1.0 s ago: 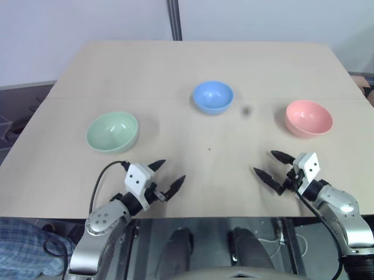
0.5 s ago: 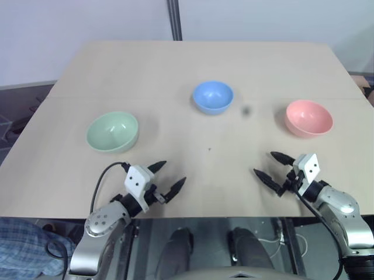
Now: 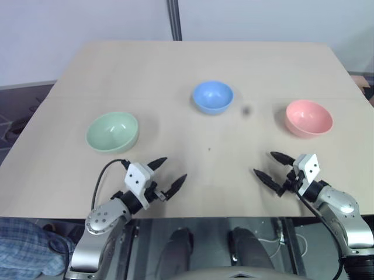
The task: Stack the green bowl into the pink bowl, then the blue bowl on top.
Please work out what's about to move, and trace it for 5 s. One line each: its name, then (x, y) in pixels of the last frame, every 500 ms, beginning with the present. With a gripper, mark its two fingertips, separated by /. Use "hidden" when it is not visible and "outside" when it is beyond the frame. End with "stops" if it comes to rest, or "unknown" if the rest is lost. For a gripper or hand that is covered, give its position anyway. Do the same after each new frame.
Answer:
pink bowl: (309, 118) (309, 118) (312, 119) (314, 118) (257, 121) (223, 145) (217, 146) stops
left gripper: (168, 157)/(188, 173) (178, 148)/(197, 168) (186, 128)/(206, 150) (187, 126)/(207, 148) (182, 128)/(202, 150) (181, 128)/(200, 150) (176, 130)/(196, 150) (144, 125)/(165, 140) (135, 130)/(156, 145) (126, 135)/(147, 150) (128, 134)/(142, 140)
right gripper: (270, 152)/(253, 169) (294, 117)/(272, 134) (307, 126)/(287, 143) (304, 125)/(295, 135) (258, 133)/(245, 142) (218, 156)/(218, 170) (223, 136)/(221, 164) (246, 111)/(240, 136) (247, 102)/(241, 130) (248, 93)/(242, 124) (247, 96)/(241, 126)

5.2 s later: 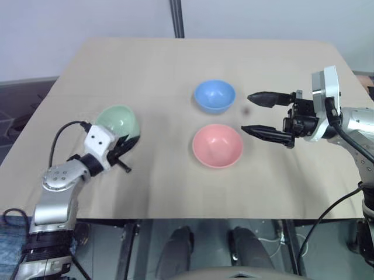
green bowl: (117, 126) (153, 123) (184, 133) (215, 143) stops
blue bowl: (213, 97) (213, 97) (213, 97) (213, 97) (213, 97) (213, 97) (213, 94) (211, 88) (225, 87) (229, 118) (217, 137)
left gripper: (129, 134)/(140, 135) (162, 132)/(169, 137) (191, 139)/(192, 150) (219, 146)/(216, 162) (214, 101)/(215, 124) (205, 88)/(209, 108) (209, 95)/(212, 109) (212, 101)/(215, 108) (222, 108)/(225, 114) (221, 138)/(223, 146) (221, 140)/(211, 165)
right gripper: (247, 97)/(241, 127) (248, 97)/(242, 127) (249, 98)/(243, 128) (251, 99)/(244, 128) (258, 98)/(248, 124) (272, 96)/(258, 115) (278, 97)/(262, 115) (279, 98)/(263, 116) (282, 101)/(267, 121) (283, 103)/(269, 124) (281, 104)/(268, 124)

